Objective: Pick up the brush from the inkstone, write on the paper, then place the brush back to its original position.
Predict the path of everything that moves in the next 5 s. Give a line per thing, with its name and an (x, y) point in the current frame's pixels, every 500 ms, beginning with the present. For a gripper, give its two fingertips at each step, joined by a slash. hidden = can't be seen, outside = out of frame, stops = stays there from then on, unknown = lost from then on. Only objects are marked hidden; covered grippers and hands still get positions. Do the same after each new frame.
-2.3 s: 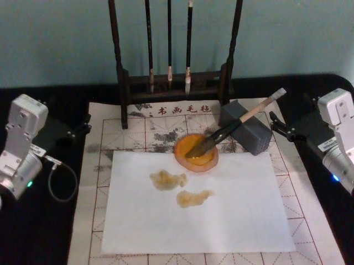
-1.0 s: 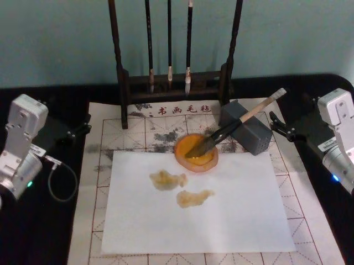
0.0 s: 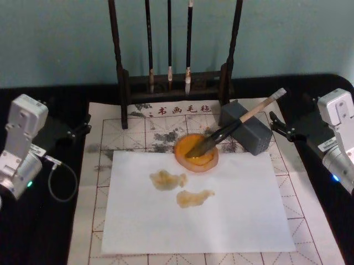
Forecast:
robot's right gripper: (272, 112)/(304, 95) (273, 114)/(305, 99) (272, 109)/(298, 109) (266, 97)/(284, 108) (257, 92)/(273, 109) (256, 89)/(270, 107) (258, 88)/(270, 108) (258, 88)/(270, 108) (260, 92)/(267, 104) (263, 96)/(266, 100) (263, 96)/(266, 100)

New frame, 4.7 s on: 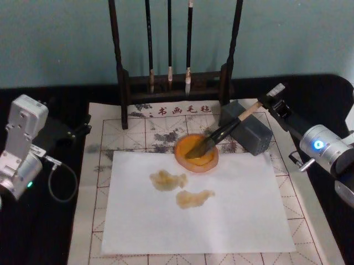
large wooden-handled calligraphy brush: (232, 124) (232, 120) (238, 101) (238, 93) (235, 93) (233, 100) (231, 106) (232, 111) (237, 116) (242, 114) (247, 112)
robot's right gripper: (263, 96)/(266, 100) (263, 92)/(265, 96) (268, 71)/(271, 74) (262, 60)/(266, 61) (255, 63)/(260, 62) (250, 73)/(254, 71) (245, 81)/(250, 78) (245, 86)/(250, 83) (250, 92)/(255, 88) (254, 92)/(259, 88) (262, 88)/(267, 84)

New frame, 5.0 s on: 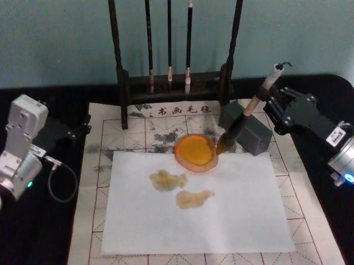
large wooden-handled calligraphy brush: (247, 112) (248, 129) (250, 132) (252, 136) (253, 139) (258, 147) (257, 157) (251, 167) (255, 167) (264, 165) (269, 157)
robot's right gripper: (262, 88)/(267, 84) (264, 104)/(269, 100) (262, 120)/(267, 116) (260, 119)/(265, 115) (267, 114)/(272, 110) (273, 121)/(278, 116) (269, 138)/(274, 133) (263, 144)/(267, 139) (267, 143)/(272, 137) (278, 141)/(283, 136) (283, 138)/(288, 133)

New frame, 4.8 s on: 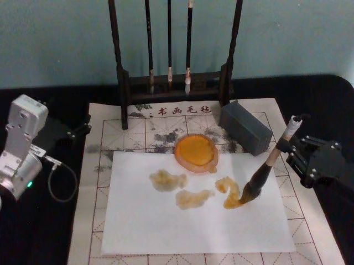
large wooden-handled calligraphy brush: (269, 163) (270, 149) (272, 135) (270, 112) (260, 97) (253, 92) (246, 100) (239, 108) (233, 114) (231, 119) (232, 121)
robot's right gripper: (281, 139)/(286, 134) (284, 136)/(289, 131) (289, 118)/(294, 113) (288, 87)/(293, 83) (284, 66)/(288, 64) (280, 59)/(283, 60) (272, 68)/(274, 71) (268, 78)/(270, 81) (263, 86)/(265, 90) (261, 90)/(264, 94) (262, 93)/(265, 97)

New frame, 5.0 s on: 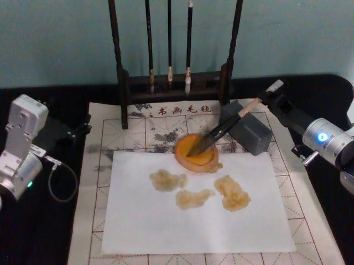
robot's right gripper: (262, 93)/(265, 97) (261, 94)/(263, 98) (261, 94)/(263, 98) (258, 89)/(264, 101) (256, 85)/(267, 106) (257, 86)/(268, 107) (270, 94)/(282, 113) (269, 103)/(291, 110) (255, 125)/(280, 117) (247, 139)/(272, 126) (248, 139)/(273, 126)

